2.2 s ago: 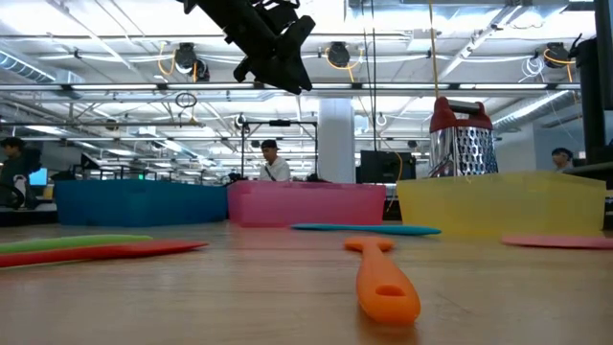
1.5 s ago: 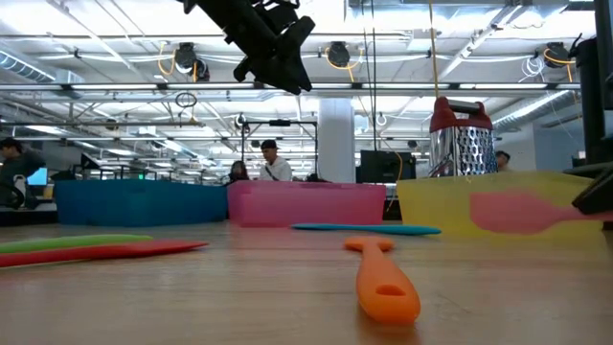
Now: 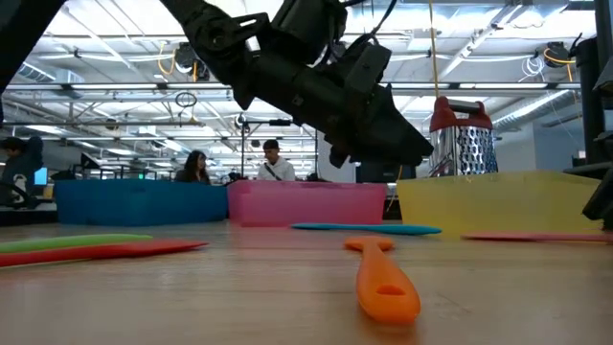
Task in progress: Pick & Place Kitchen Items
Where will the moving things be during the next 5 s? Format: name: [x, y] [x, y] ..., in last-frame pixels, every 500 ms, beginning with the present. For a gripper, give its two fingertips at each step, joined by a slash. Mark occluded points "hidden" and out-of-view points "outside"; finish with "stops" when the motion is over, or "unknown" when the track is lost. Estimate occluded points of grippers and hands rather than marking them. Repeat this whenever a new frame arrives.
pink silicone spatula: [541, 238] [540, 238] [537, 238] [525, 238] [521, 238] [520, 238] [520, 238] [522, 238] stops
robot's left gripper: [422, 156]/[430, 147] [422, 155]/[430, 145] [423, 145]/[433, 136] [444, 156]/[454, 148] [439, 174]/[447, 165] [458, 187]/[477, 171] [457, 209]/[475, 200] [454, 227]/[472, 220] [452, 227]/[471, 223] [456, 228]/[476, 227] [453, 207]/[470, 228]
robot's right gripper: [606, 228]/[588, 223] outside outside/[611, 270] [598, 255]/[593, 254] [590, 244]/[589, 244] [596, 248]/[594, 247] outside outside outside/[608, 242] outside outside

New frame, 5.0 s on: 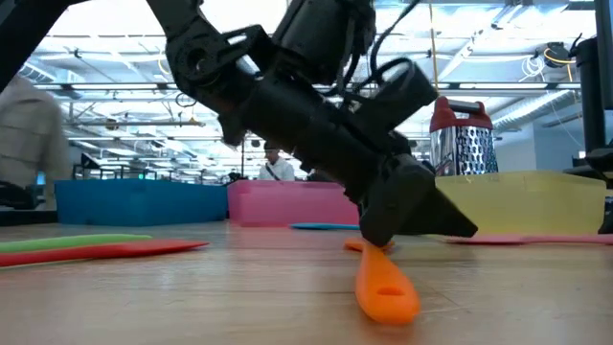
orange peeler: [383, 280] [376, 280] [373, 279] [373, 279] [370, 279] [361, 279] [348, 278] [339, 278] stops
robot's left gripper: [453, 207]/[470, 228] [453, 212]/[468, 231] [461, 204]/[473, 228] [462, 212]/[471, 240] [460, 213]/[470, 242] [468, 213]/[478, 242] [464, 219]/[470, 236] [486, 198]/[497, 213] [485, 230]/[501, 251] [477, 245]/[495, 265] [477, 244]/[496, 263]

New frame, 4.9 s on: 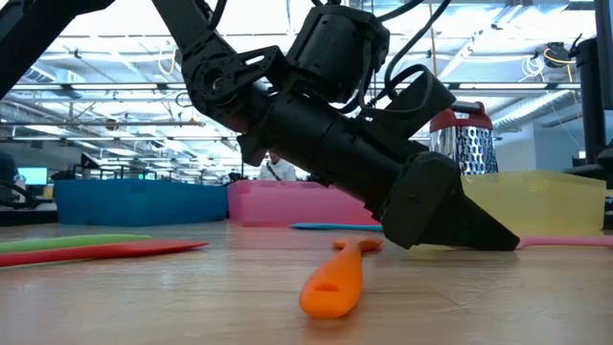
pink silicone spatula: [525, 241] [525, 239] [520, 229] [514, 219] [507, 177] [475, 136] [441, 119] [448, 114] [450, 115] stops
robot's left gripper: [478, 243]/[497, 261] [476, 251]/[497, 257] [488, 254]/[496, 255] [495, 222]/[497, 221] [472, 178]/[474, 177] [435, 128]/[437, 128] [409, 125]/[411, 125] [413, 123]/[415, 123] [422, 110]/[424, 110] stops
robot's right gripper: outside outside outside outside [597, 187]/[572, 183] [560, 25]/[534, 37] outside/[526, 8] [511, 44]/[503, 45] [471, 100]/[462, 95] [465, 132]/[457, 127] [461, 140]/[460, 139]

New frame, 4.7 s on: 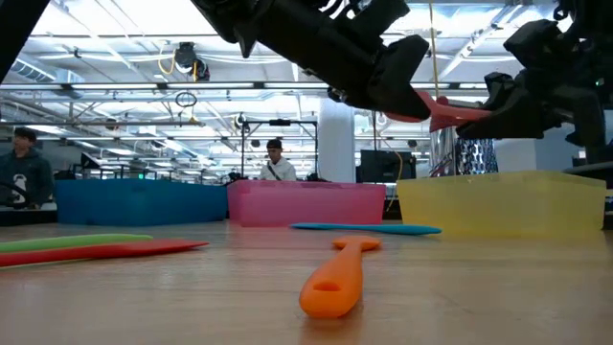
pink silicone spatula: [454, 114] [453, 116] [456, 121] [460, 131] [459, 129] [450, 126] [460, 148] [488, 142] [501, 156] [491, 180] [485, 201]
robot's left gripper: [424, 109]/[427, 109] [420, 115]/[422, 115] [409, 124]/[420, 126] [377, 122]/[390, 125] [324, 106]/[329, 107] [318, 99]/[323, 100] [312, 104]/[317, 104] [312, 104]/[317, 104] [313, 104]/[317, 104] [313, 104]/[317, 104] [297, 115]/[300, 116]
robot's right gripper: [462, 137]/[458, 134] [460, 140]/[460, 139] [460, 140]/[459, 139] [471, 159]/[471, 159] [472, 156]/[472, 155] [463, 150]/[463, 150] [457, 167]/[457, 167] [472, 141]/[472, 141] [554, 168]/[554, 168] [527, 191]/[526, 191] [509, 197]/[507, 196]

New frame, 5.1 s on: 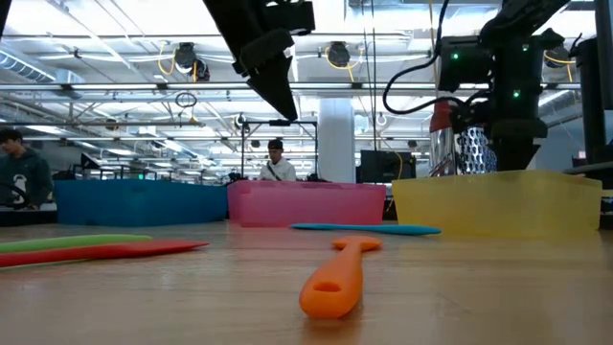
pink silicone spatula: [485, 205] [489, 211] [493, 217] stops
robot's left gripper: [293, 117]/[296, 118] [293, 117]/[297, 118] [293, 117]/[297, 118] [262, 81]/[264, 81] [230, 62]/[231, 61] [213, 58]/[214, 58] [208, 54]/[210, 55] stops
robot's right gripper: [507, 196]/[507, 194] [502, 172]/[500, 174] [538, 200]/[538, 200] [468, 167]/[468, 168] [383, 63]/[382, 70] [343, 63]/[343, 72] [371, 120]/[375, 126] [378, 167]/[385, 173] [417, 211]/[422, 209] [392, 189]/[398, 190] [391, 237]/[396, 232]

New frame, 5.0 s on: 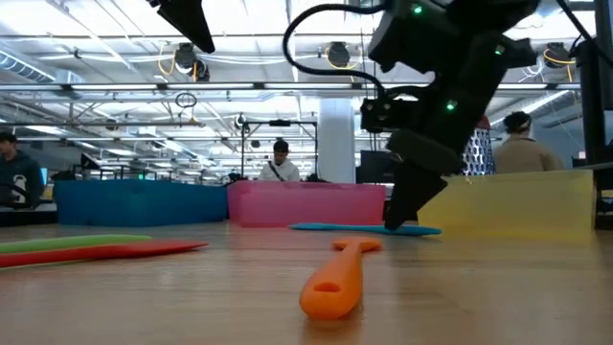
blue silicone spatula: [366, 228] [372, 227] [373, 228] [373, 228] [373, 228] [374, 227] [379, 229] [381, 231] [371, 191] [418, 132] [457, 132]
robot's right gripper: [391, 237]/[396, 232] [412, 253]/[415, 250] [398, 210]/[401, 207] [394, 231]/[394, 227] [395, 191]/[392, 190] [416, 243]/[408, 239] [445, 240]/[439, 238] [445, 243]/[440, 241] [427, 207]/[424, 207] [468, 143]/[467, 143] [508, 133]/[508, 132]

